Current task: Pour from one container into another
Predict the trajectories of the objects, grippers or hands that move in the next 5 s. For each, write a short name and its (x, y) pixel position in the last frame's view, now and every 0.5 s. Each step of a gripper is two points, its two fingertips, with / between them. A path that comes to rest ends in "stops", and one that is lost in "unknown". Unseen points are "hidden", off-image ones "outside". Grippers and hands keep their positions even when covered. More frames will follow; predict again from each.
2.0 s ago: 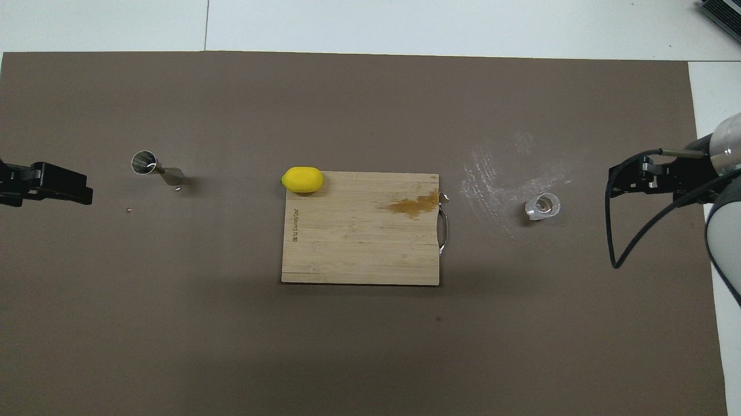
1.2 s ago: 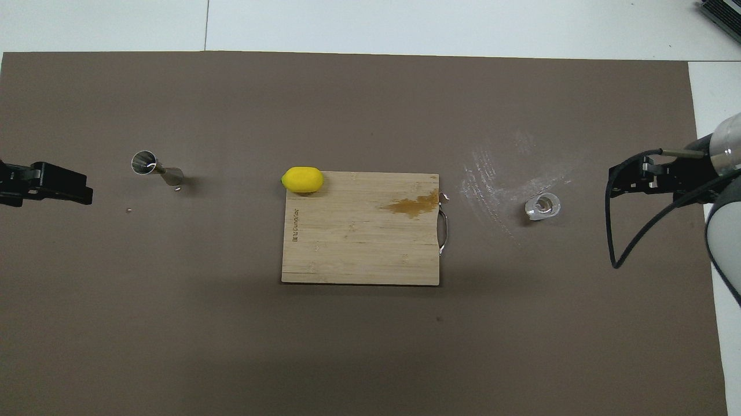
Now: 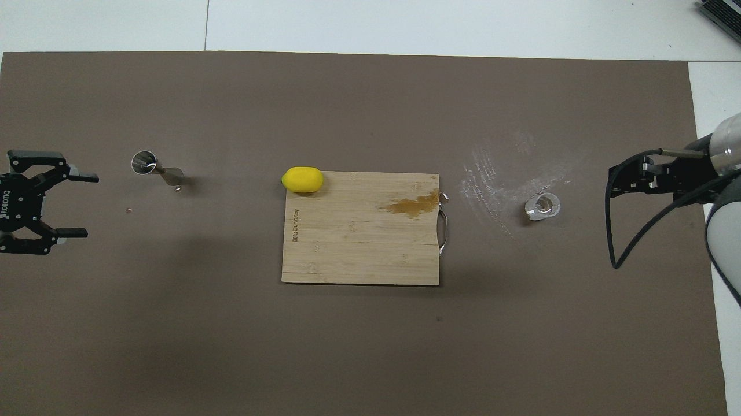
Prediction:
robot's left gripper: (94, 179)/(83, 230) (82, 159)/(111, 202) (109, 173)/(146, 200) (121, 175)/(158, 194) (120, 167)/(159, 184) (111, 159)/(154, 174) (118, 155)/(159, 169) (124, 152)/(161, 164) (126, 149)/(158, 159) (129, 149)/(158, 158) (132, 147)/(155, 154)

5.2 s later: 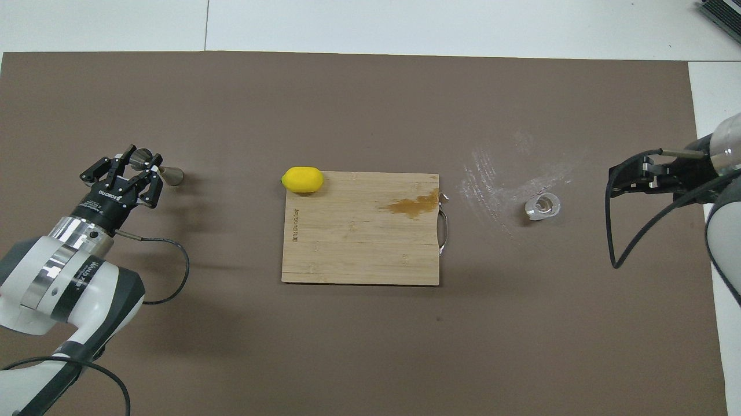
metal jigger: (155, 166) (178, 155) (245, 139) (328, 165) (383, 184) (404, 194) (407, 200) (408, 203) stops
robot's left gripper: (134, 147)/(156, 154) (157, 134)/(180, 145) (230, 115)/(252, 130) (328, 136)/(348, 156) (387, 169)/(403, 189) (404, 171)/(418, 191) (411, 181)/(424, 202) (409, 183)/(422, 204) (405, 182)/(427, 220) (407, 183)/(429, 223) (405, 168)/(429, 211)
robot's right gripper: (674, 200)/(612, 191) (674, 200)/(612, 191) (674, 200)/(613, 191) (674, 200)/(613, 191) (675, 200)/(613, 191) (675, 201)/(614, 184) (650, 202)/(610, 162) (621, 202)/(605, 155) (588, 221)/(580, 180) (570, 228)/(561, 191) (556, 228)/(546, 190)

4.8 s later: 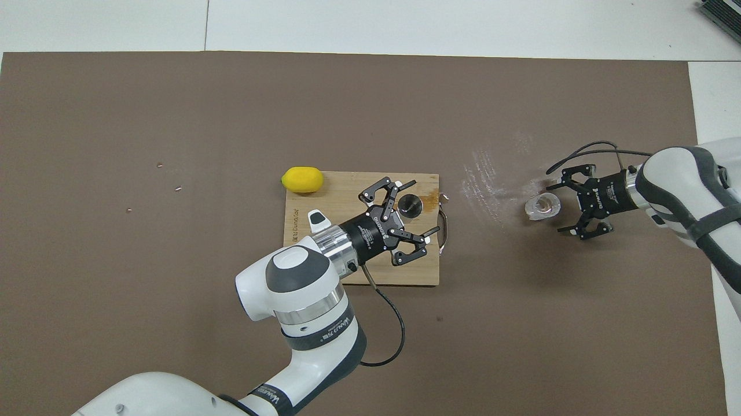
small clear glass: (542, 207) (542, 207) (542, 207) (542, 204) (525, 194) (488, 181) (445, 185) (446, 182) (438, 186) (433, 188) hidden
robot's left gripper: (414, 180)/(436, 222) (365, 136)/(389, 181) (311, 104)/(316, 153) (248, 119)/(227, 154) (187, 168)/(140, 185) (122, 203)/(65, 206) (68, 197)/(3, 200) (69, 205)/(1, 206) (74, 217)/(8, 217) (80, 208)/(14, 208) (78, 206)/(12, 207)
robot's right gripper: (558, 228)/(547, 190) (550, 225)/(540, 188) (546, 226)/(536, 189) (538, 219)/(532, 198) (523, 204)/(519, 182) (486, 197)/(482, 174) (442, 201)/(439, 177) (447, 196)/(444, 172) (440, 200)/(434, 176) (439, 198)/(431, 174) (437, 196)/(427, 174)

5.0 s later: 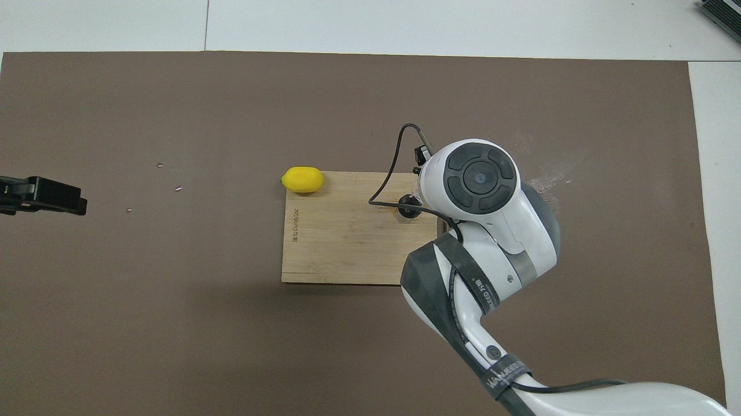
small clear glass: hidden hidden hidden (426, 193) (434, 190) (485, 184) (526, 196) (539, 203) stops
robot's right gripper: (437, 197)/(427, 174) (431, 199)/(419, 177) (434, 198)/(423, 176) (432, 202)/(424, 179) (435, 203)/(429, 179) (481, 196)/(478, 172) (523, 207)/(520, 185) (535, 216)/(532, 193) (552, 213)/(548, 172) (586, 228)/(561, 190) (609, 210)/(561, 200)

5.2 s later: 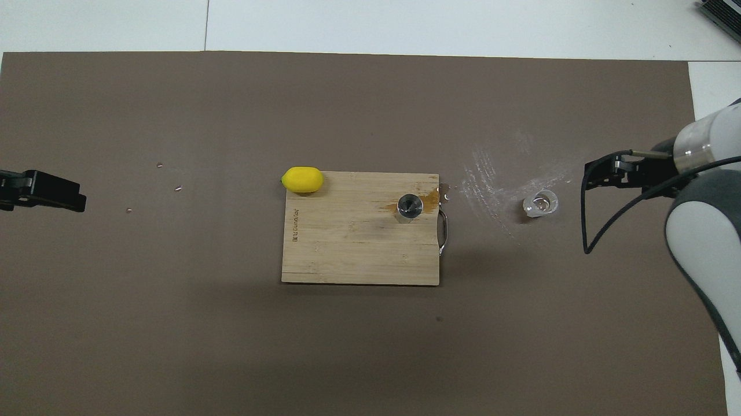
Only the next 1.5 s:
robot's right gripper: (640, 193)/(586, 184) (702, 187)/(635, 178) (695, 205)/(628, 200) unknown

